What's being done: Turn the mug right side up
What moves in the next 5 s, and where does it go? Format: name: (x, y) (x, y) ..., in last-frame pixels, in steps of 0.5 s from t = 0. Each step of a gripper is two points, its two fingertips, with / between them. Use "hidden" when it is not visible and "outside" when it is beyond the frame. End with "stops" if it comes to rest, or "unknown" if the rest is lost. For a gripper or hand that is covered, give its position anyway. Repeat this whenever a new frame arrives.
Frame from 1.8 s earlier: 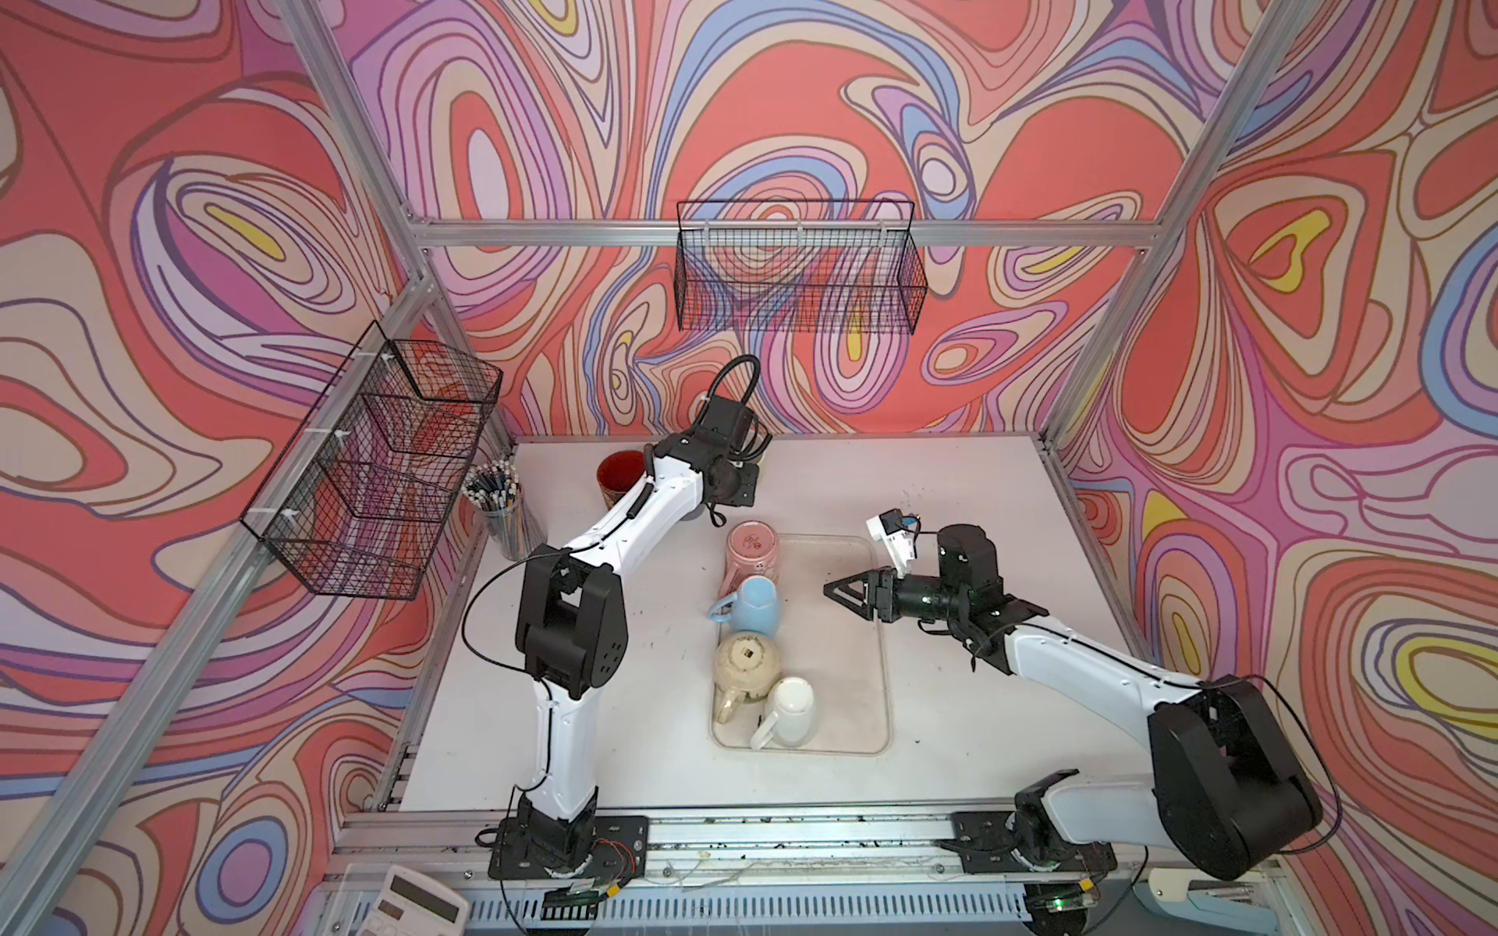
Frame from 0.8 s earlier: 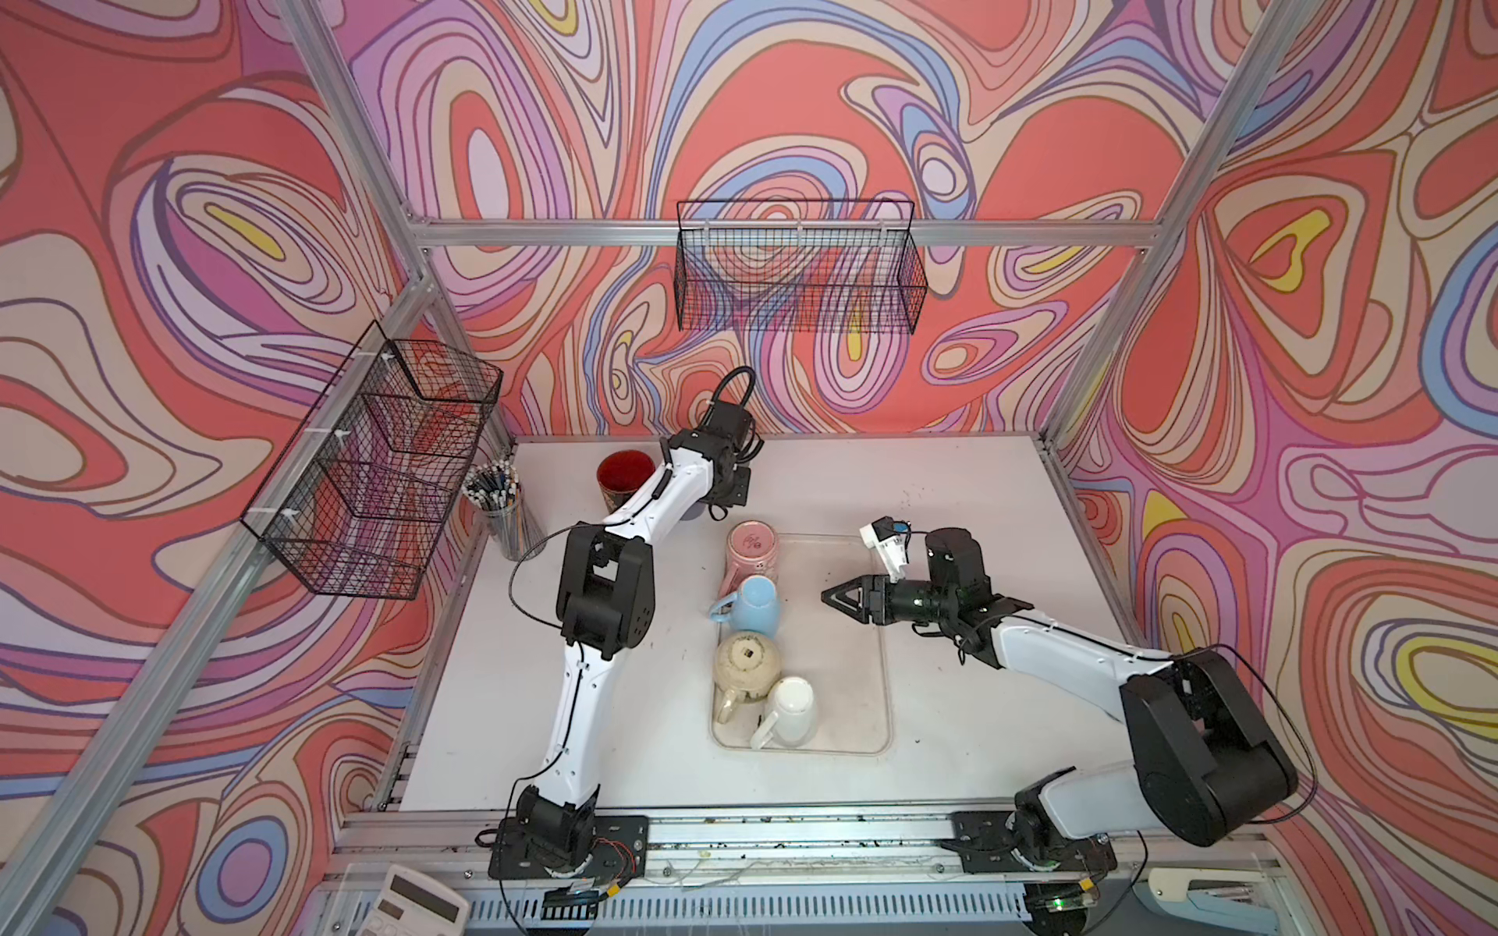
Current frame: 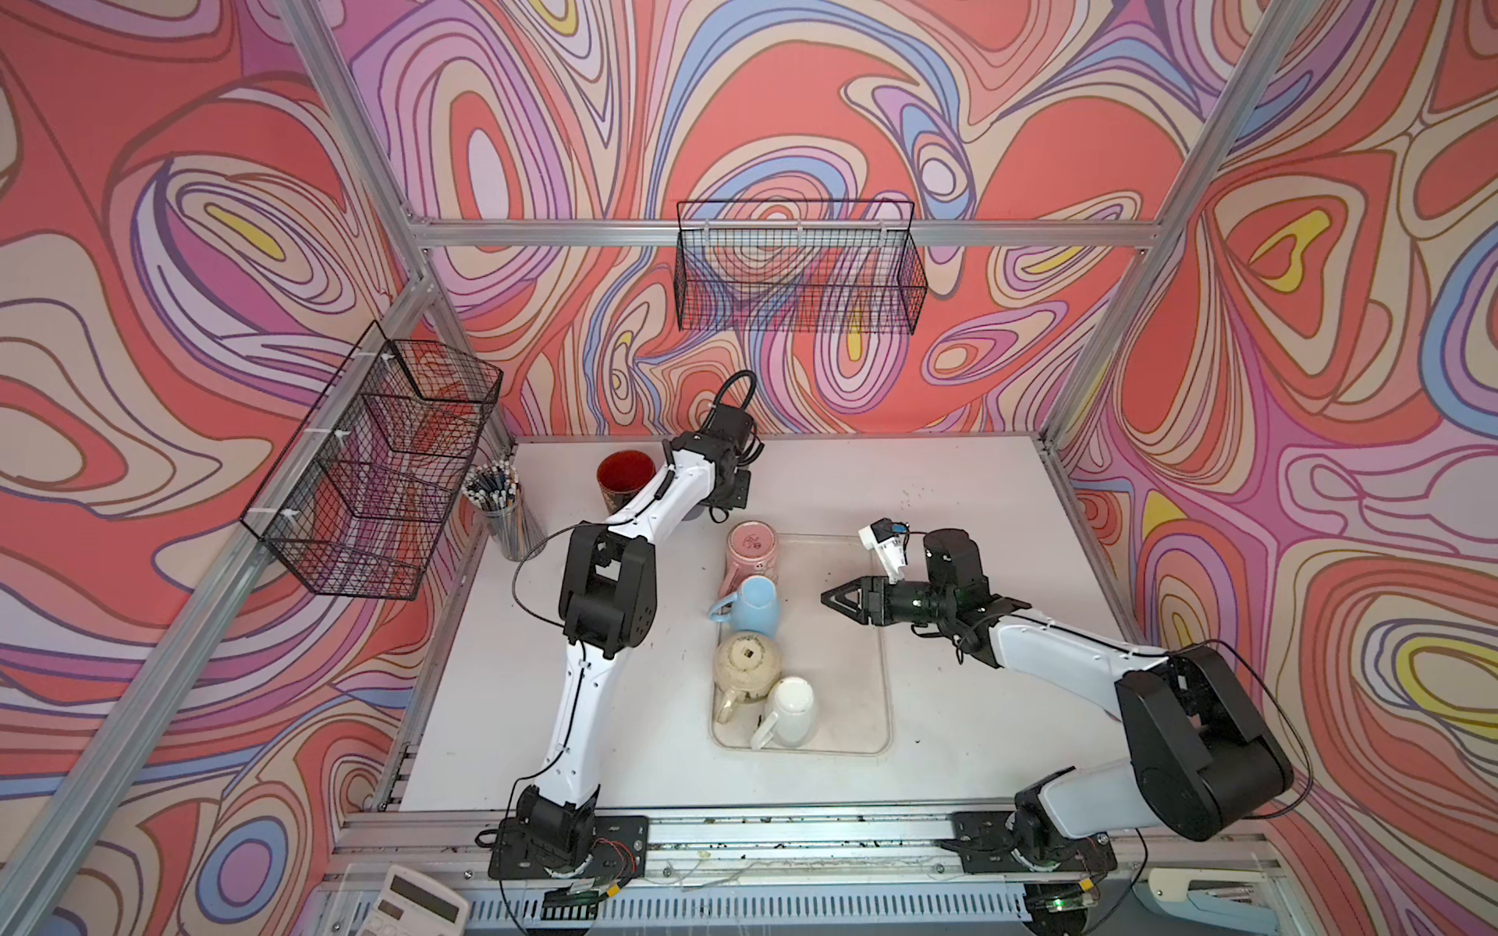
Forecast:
light blue mug: (751, 604) (751, 604) (751, 604) (751, 604) (751, 604) (751, 604) (764, 603) (784, 601) hidden (791, 592) (795, 594)
robot's left gripper: (719, 496)/(726, 497) (718, 500)/(725, 501) (708, 498)/(730, 501) (696, 484)/(728, 487) (683, 551)/(703, 553) (703, 608)/(720, 610) (736, 612)/(753, 614) (792, 610)/(808, 613) (795, 594)/(815, 601) (760, 591)/(788, 601) (764, 608)/(791, 618)
robot's right gripper: (822, 598)/(835, 596) (823, 598)/(835, 596) (824, 599)/(836, 598) (828, 593)/(842, 590) (837, 593)/(852, 590) (840, 598)/(855, 596) (843, 604)/(858, 602) (850, 604)/(867, 603) stops

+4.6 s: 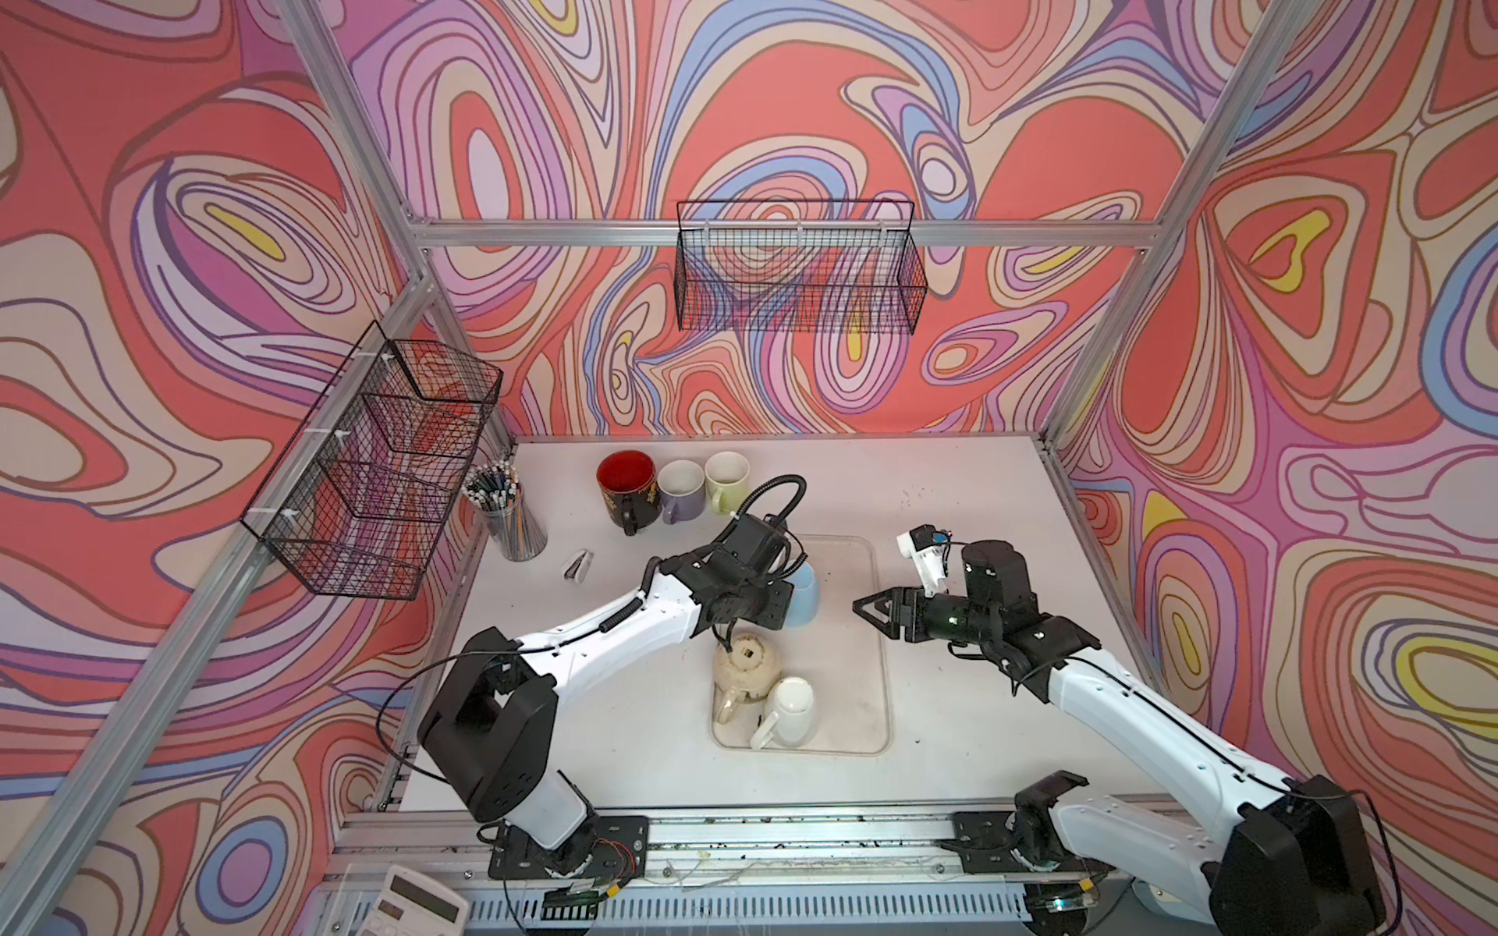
light blue mug: (791, 592) (796, 594) (801, 590) (803, 585) (796, 583) (796, 583) (807, 565) (823, 533) (836, 517) (843, 506) (853, 497)
robot's left gripper: (759, 594)/(789, 604) (767, 607)/(793, 617) (776, 597)/(799, 605) (776, 592)/(794, 600) (785, 592)/(793, 596) (786, 594)/(793, 597) (790, 580)/(798, 583) (806, 557)/(814, 560) (817, 546)/(824, 547) (829, 535)/(834, 537) (842, 532)/(846, 533)
robot's right gripper: (855, 606)/(874, 604) (852, 609)/(872, 607) (850, 611)/(870, 610) (849, 611)/(868, 610) (848, 610)/(868, 609) (849, 608)/(869, 606) (851, 614)/(870, 613) (858, 607)/(865, 605) (861, 579)/(857, 575) (862, 560)/(854, 552) (859, 545)/(852, 540)

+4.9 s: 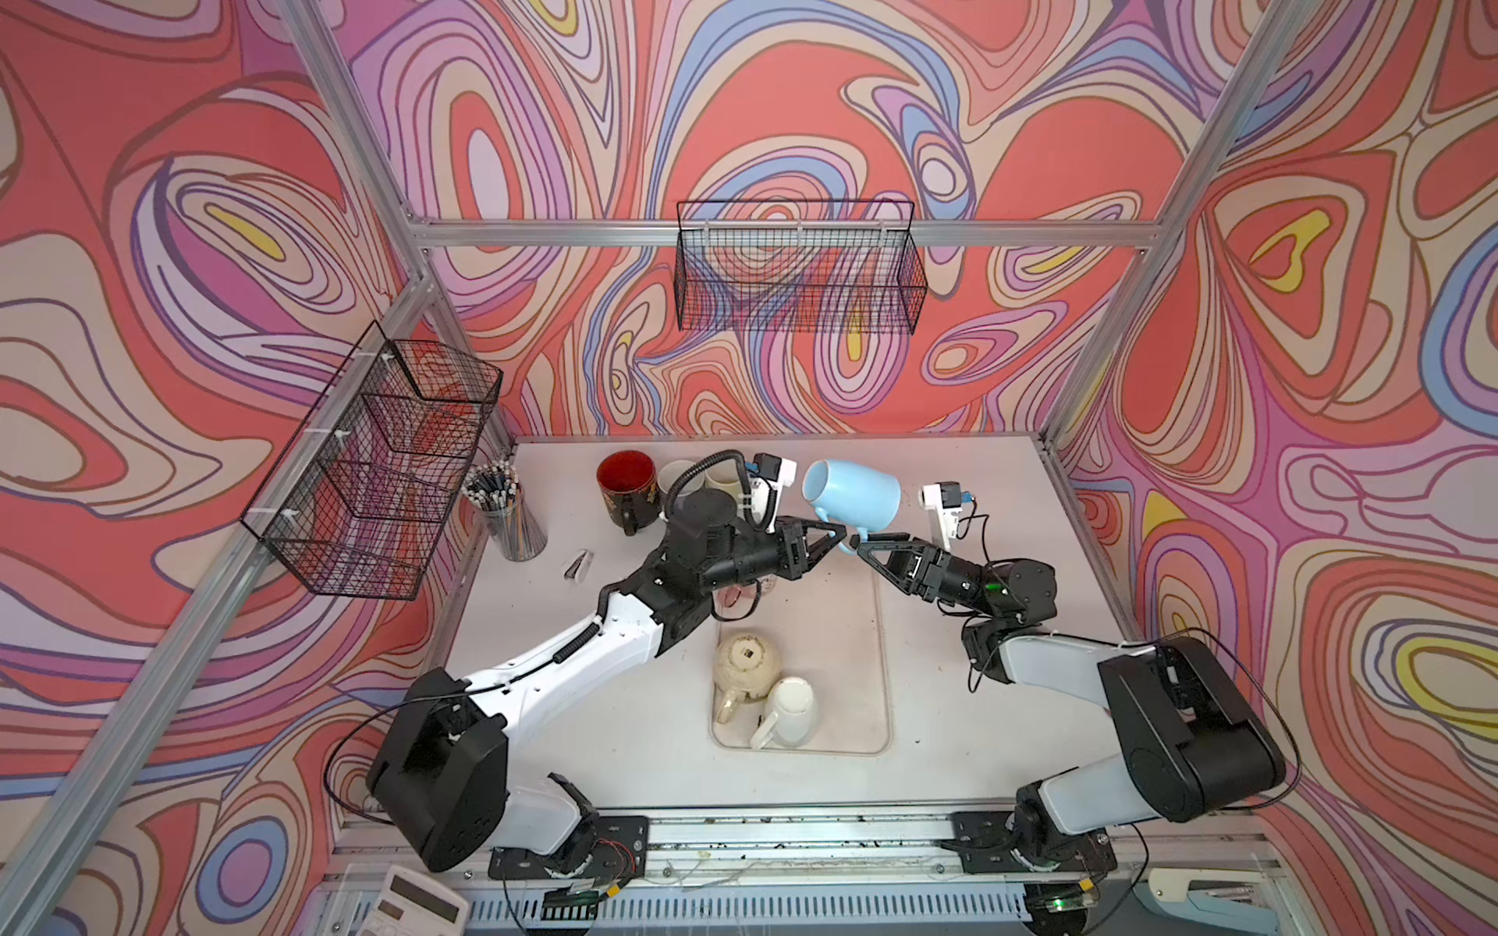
light blue mug: (852, 498) (857, 491) (853, 495) (852, 495) (847, 494) (832, 494) (818, 490) (804, 486) (795, 484) (787, 483) (780, 482)
robot's left gripper: (840, 530)/(844, 531) (848, 527)/(852, 528) (847, 534)/(850, 535) (839, 540)/(847, 543) (808, 535)/(830, 545) (745, 536)/(787, 542) (671, 568)/(726, 577) (631, 595)/(688, 611) (630, 607)/(686, 625) stops
robot's right gripper: (861, 546)/(853, 540) (856, 533)/(852, 531) (855, 532)/(853, 531) (854, 531)/(853, 530) (852, 531)/(851, 531) (838, 524)/(840, 525) (841, 513)/(844, 514) (809, 509)/(813, 509) (803, 504)/(807, 503) (792, 506)/(795, 505) (785, 502)/(789, 501)

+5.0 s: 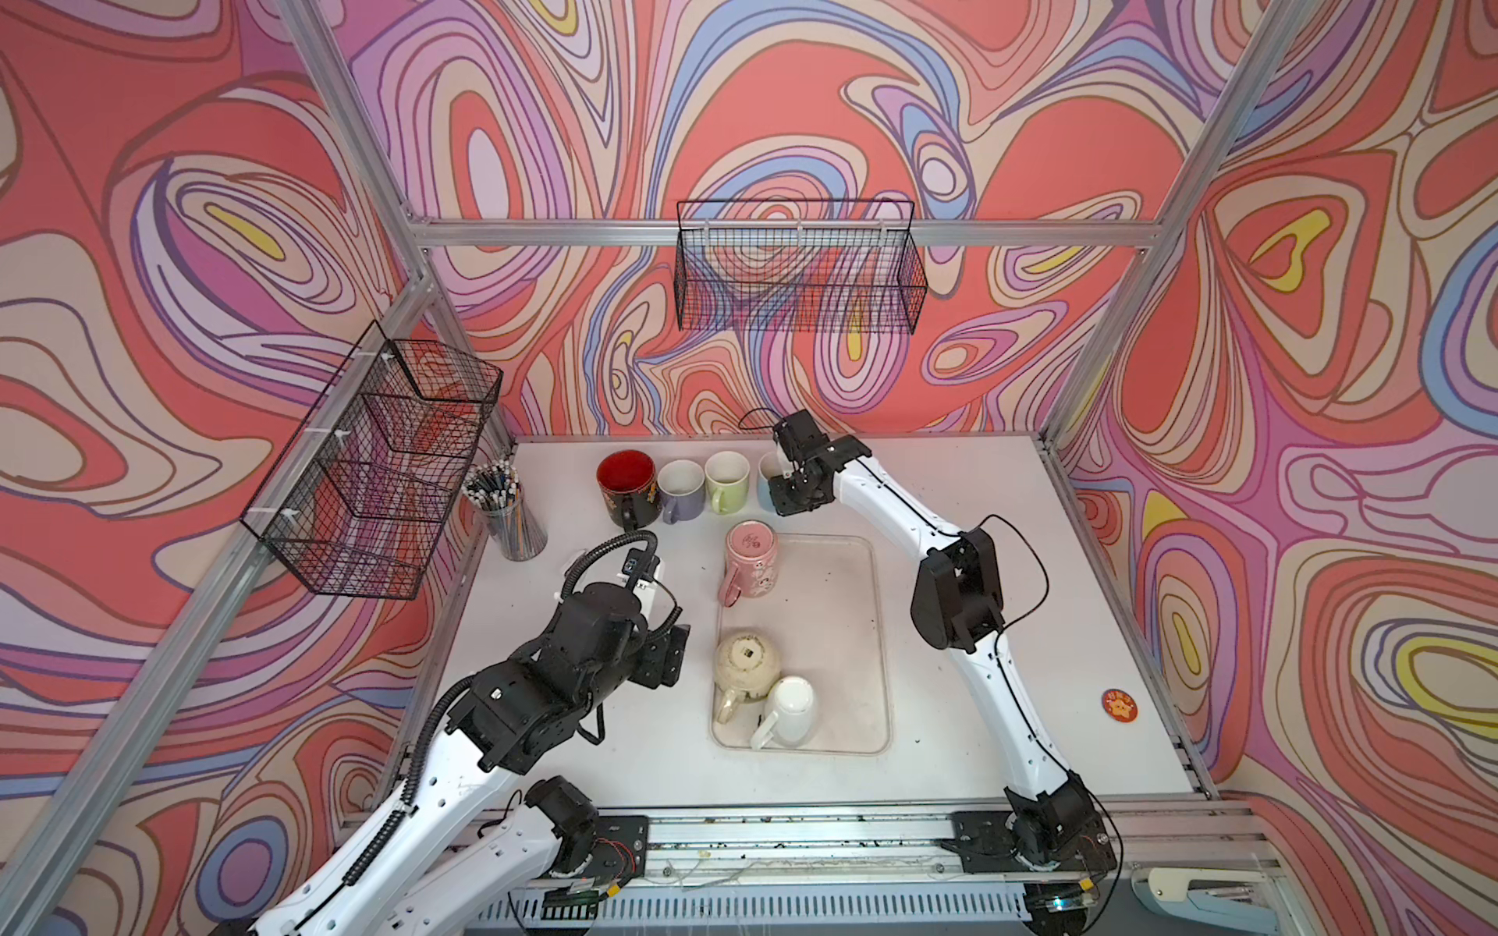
robot's left gripper: (633, 611)/(688, 629) (633, 612)/(688, 631) (650, 615)/(698, 635) (666, 590)/(722, 617) (683, 587)/(736, 617) (699, 572)/(746, 596) (714, 568)/(754, 591) (724, 570)/(752, 587) (735, 574)/(744, 579) (738, 573)/(746, 578) (747, 560)/(756, 564)
robot's right gripper: (785, 502)/(789, 501) (775, 498)/(790, 494) (778, 506)/(798, 501) (798, 510)/(820, 504) (828, 569)/(854, 564) (849, 580)/(876, 579) (855, 574)/(880, 574) (853, 575)/(877, 575) (852, 577)/(876, 578) stops

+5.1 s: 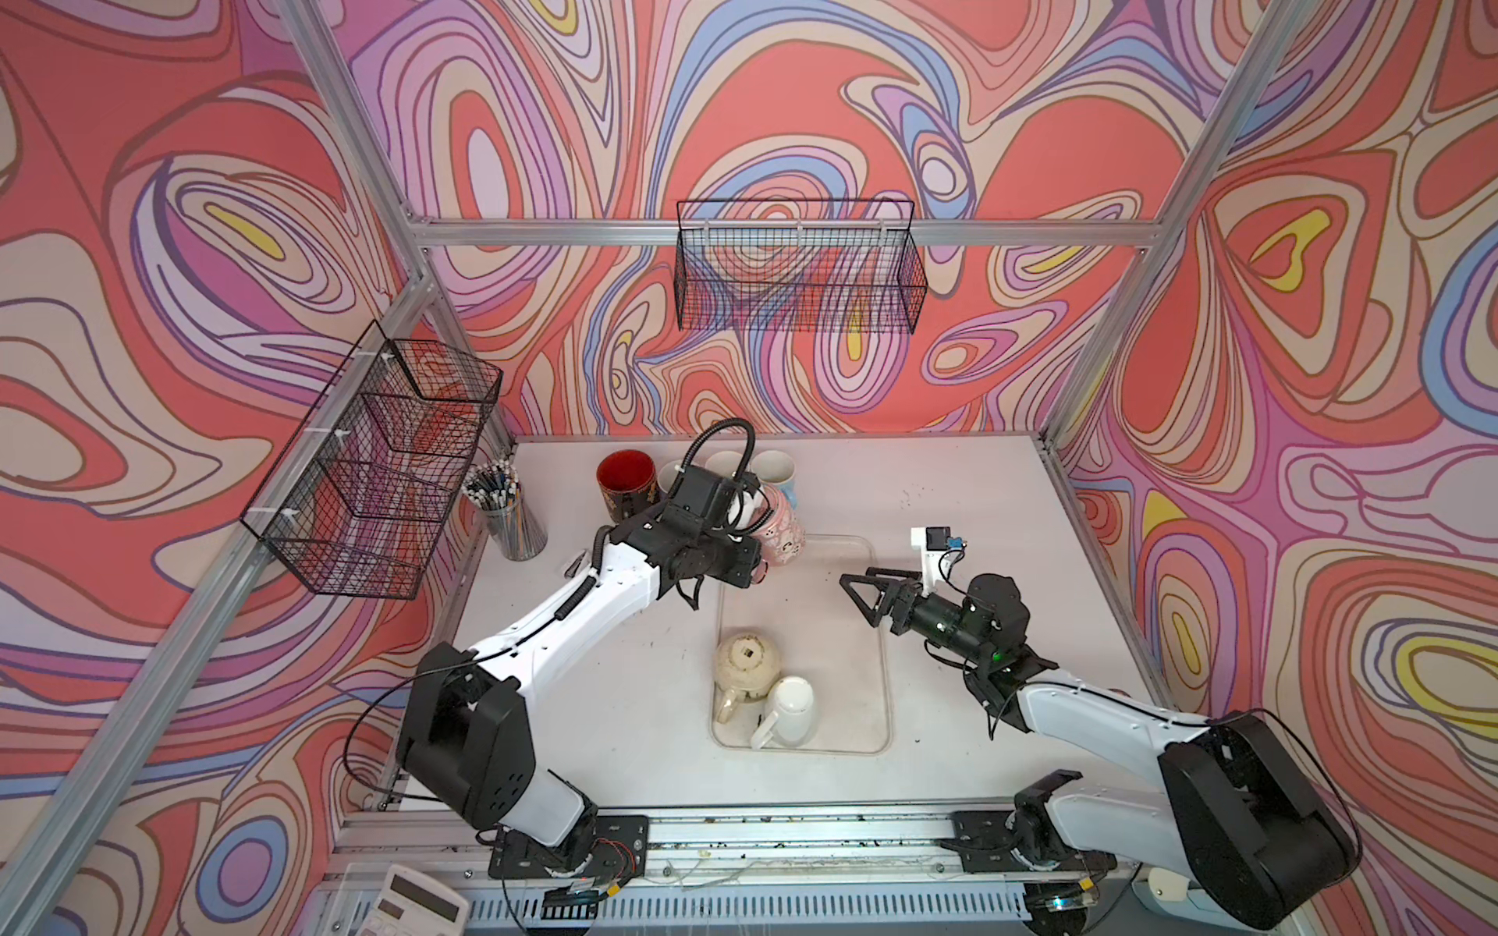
pink patterned mug: (770, 529) (784, 510) (791, 501) (798, 484) (797, 485) (794, 488) (798, 496) (811, 502) (831, 503) (848, 508) (850, 504)
robot's left gripper: (750, 556)/(759, 560) (768, 549)/(776, 551) (789, 540)/(795, 541) (797, 527)/(802, 528) (800, 526)/(804, 527) (799, 530)/(803, 530) (782, 537)/(801, 541) (742, 537)/(778, 549) (691, 535)/(746, 548) (665, 559)/(726, 577) (652, 577)/(713, 596)
robot's right gripper: (842, 578)/(866, 573) (849, 575)/(855, 563) (838, 546)/(831, 536) (813, 540)/(806, 534) (809, 528)/(804, 526) (806, 528)/(804, 527) (807, 537)/(806, 537) (819, 544)/(820, 545) (850, 528)/(856, 528) (867, 526)/(874, 525) (863, 517)/(870, 516)

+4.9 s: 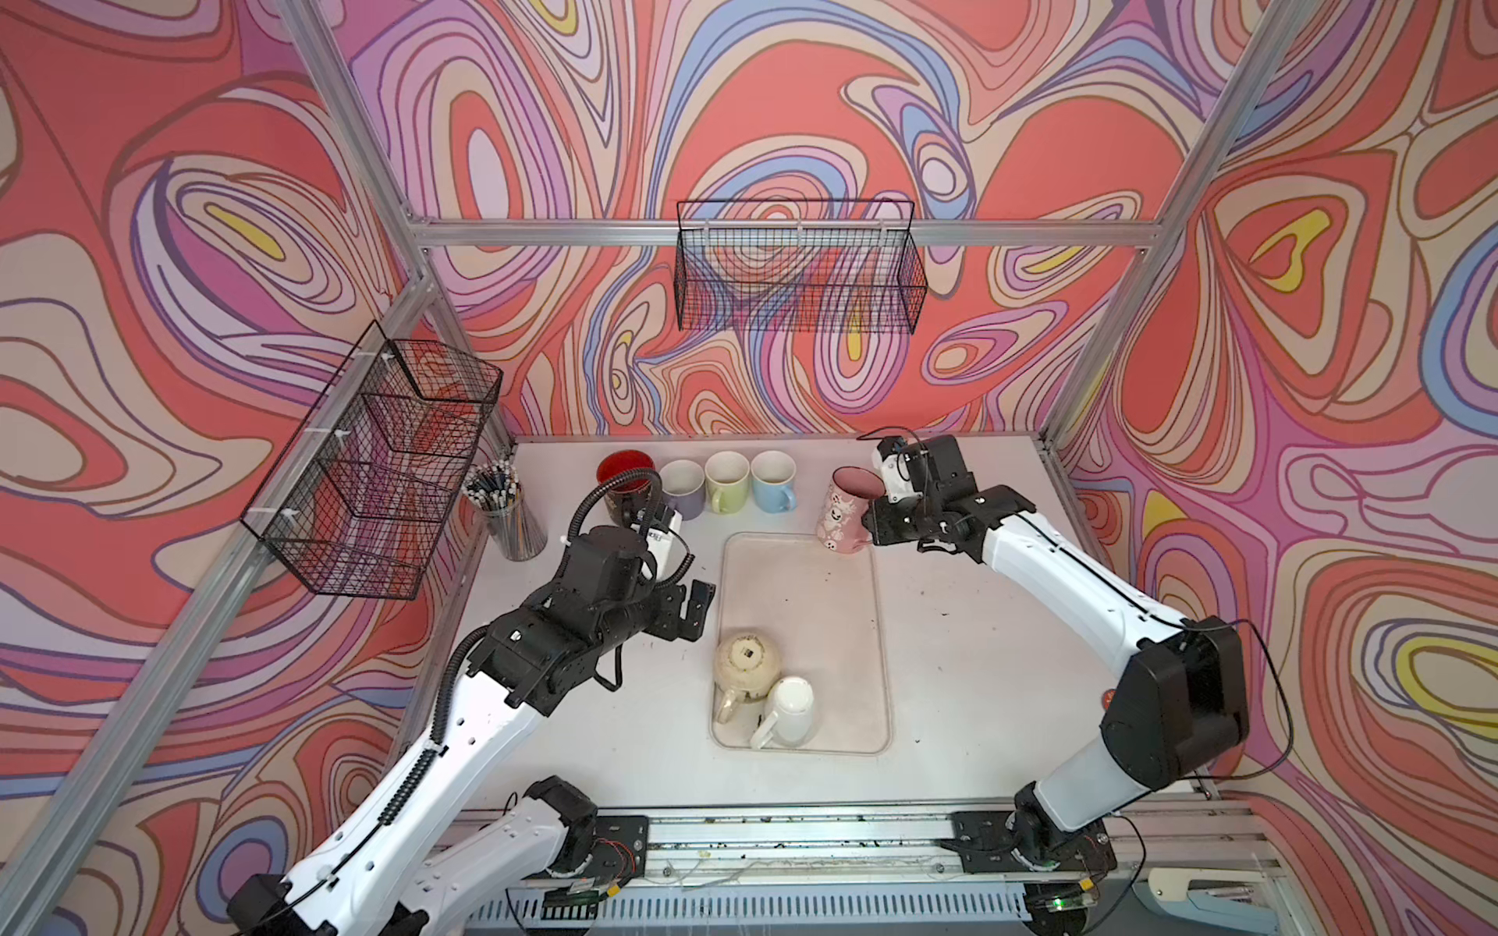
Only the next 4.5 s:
pink patterned mug: (852, 508) (843, 489) (832, 477) (827, 477) stops
robot's left gripper: (651, 570)/(713, 590) (652, 581)/(713, 601) (650, 580)/(711, 600) (651, 581)/(711, 601) (651, 581)/(711, 601) (655, 582)/(713, 603) (691, 604)/(732, 630) (712, 654)/(738, 676) (732, 702)/(761, 734) (750, 702)/(779, 731)
robot's right gripper: (864, 520)/(871, 519) (855, 496)/(862, 495) (842, 497)/(849, 495) (834, 486)/(841, 484) (830, 487)/(836, 485) (825, 483)/(838, 479) (830, 465)/(857, 458) (860, 480)/(893, 475) (871, 539)/(901, 537) (880, 563)/(909, 560)

